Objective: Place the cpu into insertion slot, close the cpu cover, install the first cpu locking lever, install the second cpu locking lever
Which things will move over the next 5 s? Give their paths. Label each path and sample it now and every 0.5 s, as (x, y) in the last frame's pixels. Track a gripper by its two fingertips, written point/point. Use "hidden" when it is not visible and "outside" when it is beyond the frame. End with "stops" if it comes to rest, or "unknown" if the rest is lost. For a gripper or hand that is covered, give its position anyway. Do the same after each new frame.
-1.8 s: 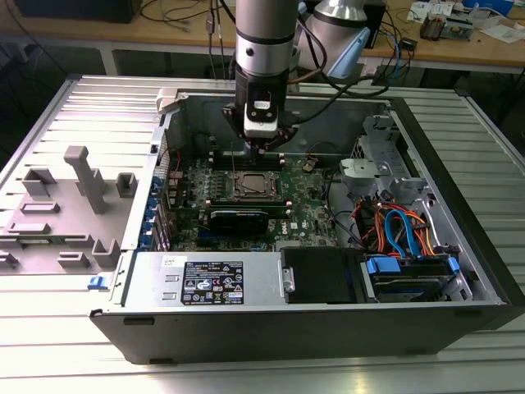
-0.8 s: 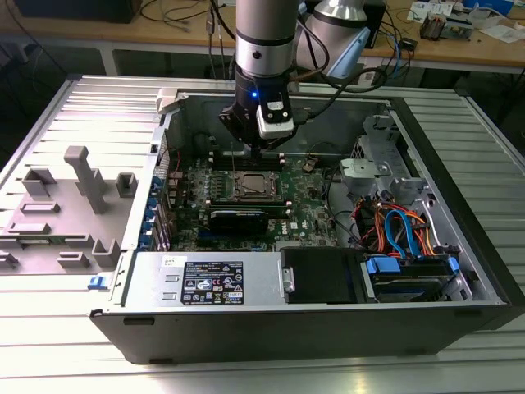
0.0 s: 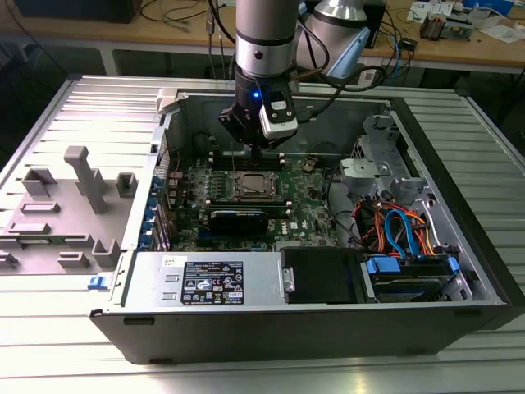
gripper: (256, 162)/(255, 161) (256, 162)/(255, 161) (256, 162)/(255, 161) (255, 162)/(255, 162) (255, 162)/(255, 162) (255, 162)/(255, 162) (249, 162)/(249, 162) (247, 162)/(247, 162) (246, 162)/(246, 162) (243, 162)/(242, 162) (238, 161)/(238, 161)

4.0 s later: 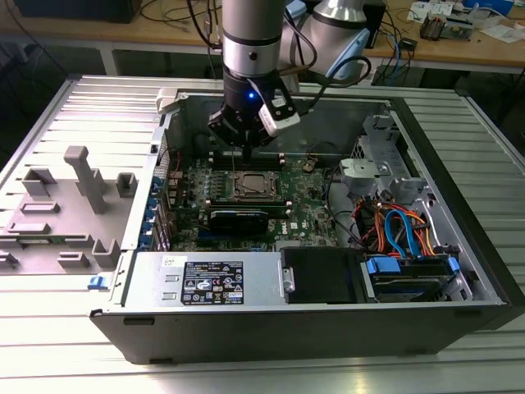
gripper: (246, 162)/(246, 162) (243, 162)/(242, 162) (238, 161)/(238, 161) (233, 161)/(233, 161) (229, 161)/(228, 161) (225, 161)/(225, 161) (224, 160)/(224, 160) (224, 158)/(224, 158) (225, 157)/(224, 157) stops

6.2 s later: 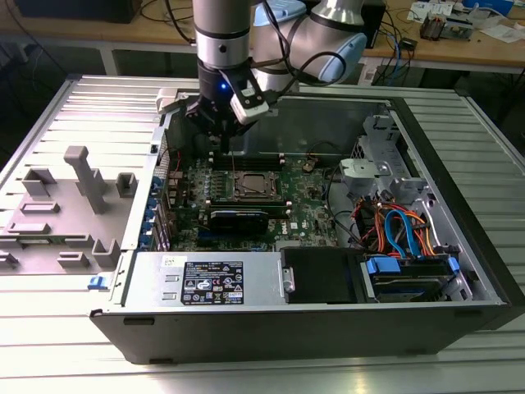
thin metal CPU locking lever: (233, 158) (233, 158) (235, 158) (245, 162) (249, 163) stops
gripper: (225, 151)/(225, 151) (227, 152)/(226, 152) (231, 153)/(230, 153) (236, 154)/(236, 154) (239, 154)/(238, 154) (241, 154)/(241, 154) (241, 154)/(241, 154) (243, 156)/(243, 156) (244, 159)/(244, 159) (248, 162)/(248, 162) (248, 162)/(248, 162)

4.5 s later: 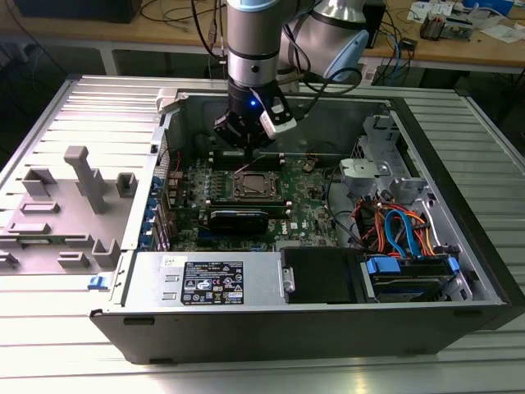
gripper: (248, 162)/(248, 162) (248, 162)/(248, 162) (248, 162)/(248, 162) (248, 162)/(248, 162) (248, 162)/(248, 162) (251, 162)/(251, 162) (262, 168)/(262, 168) stops

